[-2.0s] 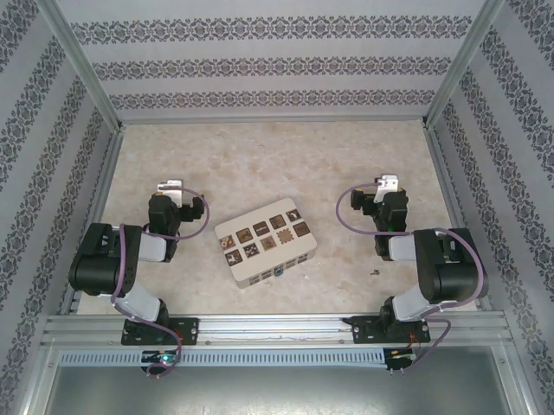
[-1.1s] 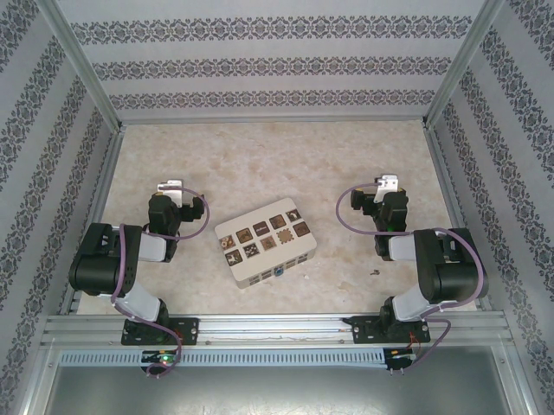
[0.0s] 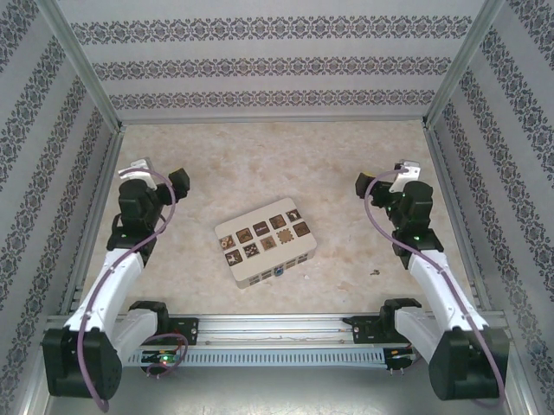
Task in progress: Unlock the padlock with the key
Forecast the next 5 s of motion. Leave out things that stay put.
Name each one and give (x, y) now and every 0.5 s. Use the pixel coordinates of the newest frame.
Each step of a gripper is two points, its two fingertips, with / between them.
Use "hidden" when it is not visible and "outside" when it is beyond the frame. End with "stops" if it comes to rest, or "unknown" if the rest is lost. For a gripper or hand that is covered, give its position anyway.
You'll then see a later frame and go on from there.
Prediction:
beige tin box with picture squares: (266, 242) (266, 242) (266, 242) (269, 236) (276, 214) (279, 201) stops
small blue padlock: (279, 271) (279, 271) (279, 271) (279, 266) (276, 246) (273, 230) stops
robot's left gripper: (150, 180)/(179, 171) (181, 224)/(202, 211) (212, 254)/(231, 240) (230, 248)/(249, 235) (239, 207)/(260, 197) (244, 187)/(265, 178) (236, 180)/(259, 171) (206, 189)/(232, 185) (188, 202)/(216, 198) stops
robot's right gripper: (365, 173)/(394, 178) (324, 210)/(345, 218) (297, 230)/(319, 235) (291, 229)/(313, 234) (293, 221)/(315, 226) (292, 210)/(315, 217) (306, 203)/(331, 211) (360, 221)/(380, 239) (374, 260)/(382, 273) (378, 269)/(381, 279) (378, 269)/(379, 280)

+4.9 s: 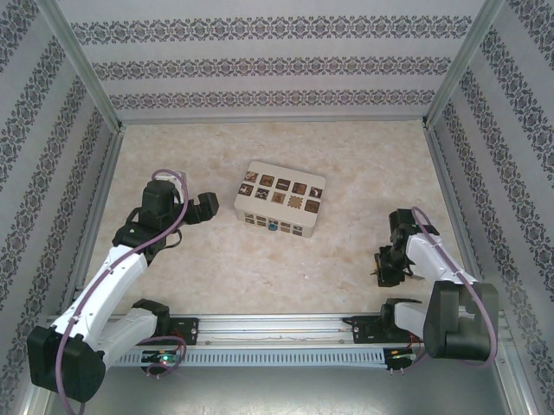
small metal key: (375, 272) (374, 274) (374, 274) (368, 243) (341, 200) (310, 191) (280, 181) (268, 182) (263, 184) stops
robot's left gripper: (184, 204)/(213, 199) (184, 204)/(213, 199) (184, 204)/(213, 199) (191, 201)/(218, 195) (219, 188)/(233, 171) (244, 183)/(249, 160) (250, 186)/(248, 159) (267, 194)/(263, 167) (270, 191)/(266, 169) (267, 187)/(265, 174) (264, 181)/(264, 180)
robot's right gripper: (379, 270)/(380, 281) (377, 266)/(378, 275) (378, 270)/(378, 270) (371, 237)/(371, 237) (340, 185)/(340, 185) (292, 164)/(292, 164) (277, 177)/(277, 177) (271, 181)/(271, 181) (266, 184)/(266, 184) stops

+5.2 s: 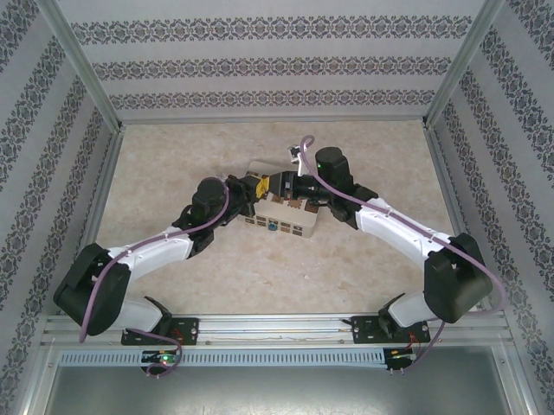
small metal key: (263, 185) (258, 175) (255, 174) (255, 176) (254, 176) (253, 176) hidden hidden hidden hidden hidden
robot's left gripper: (264, 180)/(263, 180) (249, 162)/(249, 162) (256, 162)/(256, 162) (256, 162)/(256, 161) (254, 162)/(254, 162) (251, 161)/(251, 161) (231, 165)/(241, 163) (223, 202)/(244, 204) (236, 226)/(256, 229) (249, 223)/(267, 225) (251, 213)/(269, 212)
robot's right gripper: (265, 182)/(268, 182) (280, 176)/(287, 176) (261, 183)/(265, 183) (254, 180)/(256, 180) (251, 181)/(252, 181) (251, 181)/(251, 181) (265, 189)/(265, 189) (288, 203)/(288, 203) (297, 208)/(297, 208) (299, 208)/(299, 208) (294, 207)/(294, 207)

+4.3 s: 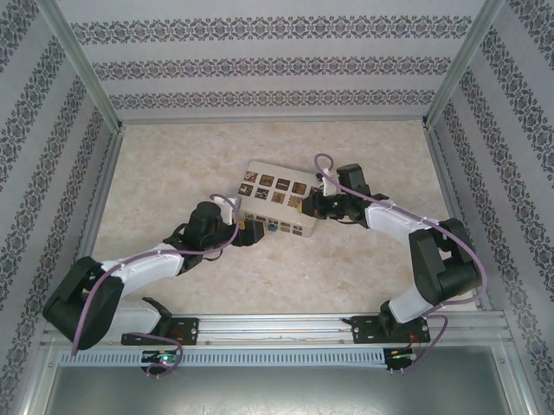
robot's left gripper: (245, 224)/(264, 226) (252, 218)/(270, 219) (250, 208)/(268, 208) (245, 211)/(262, 217) (250, 223)/(262, 228) (254, 221)/(267, 226) (259, 214)/(271, 219) (264, 218)/(275, 222) (264, 217)/(274, 220) stops
robot's right gripper: (299, 208)/(300, 209) (296, 207)/(296, 207) (293, 205)/(293, 205) (279, 192)/(279, 192) (277, 197)/(277, 197) stops

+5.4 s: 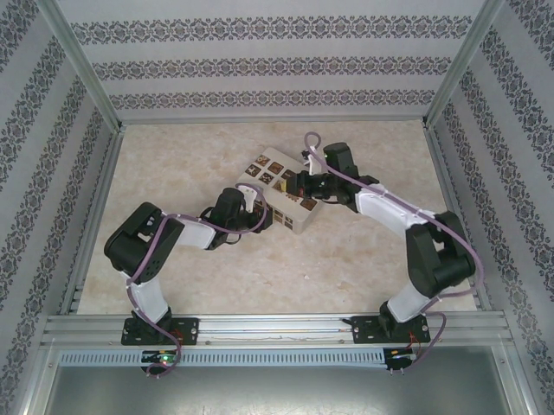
robot's left gripper: (266, 214)/(272, 215) (269, 217)/(275, 217) (274, 219)/(278, 218) (274, 216)/(279, 214) (275, 217)/(280, 215) (276, 217)/(280, 215) (276, 217)/(280, 215) (276, 215)/(280, 213) (277, 212)/(282, 210) (279, 209)/(283, 206) (278, 203)/(282, 200)
robot's right gripper: (284, 187)/(284, 187) (295, 220)/(295, 220) (293, 237)/(293, 237) (291, 236)/(291, 236) (289, 231)/(289, 231) (288, 228)/(288, 228) (287, 226)/(287, 226) (285, 224)/(285, 224) (286, 218)/(286, 218) (286, 213)/(286, 213) (283, 206)/(283, 206)

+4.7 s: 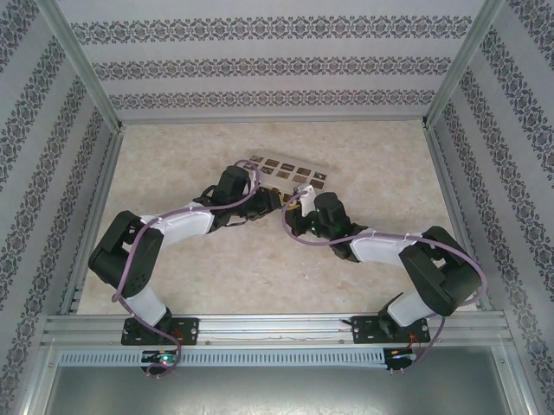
robot's left gripper: (279, 207)/(283, 205) (277, 205)/(282, 203) (278, 216)/(283, 212) (272, 217)/(280, 211) (249, 217)/(260, 211) (247, 221)/(257, 213) (252, 224)/(261, 215) (258, 221)/(265, 212) (263, 218)/(268, 208) (267, 214)/(271, 206) (270, 212)/(273, 205)
robot's right gripper: (284, 210)/(284, 210) (283, 209)/(283, 209) (284, 218)/(284, 217) (284, 219)/(284, 219) (282, 221)/(282, 221) (280, 221)/(280, 221) (278, 219)/(278, 219) stops

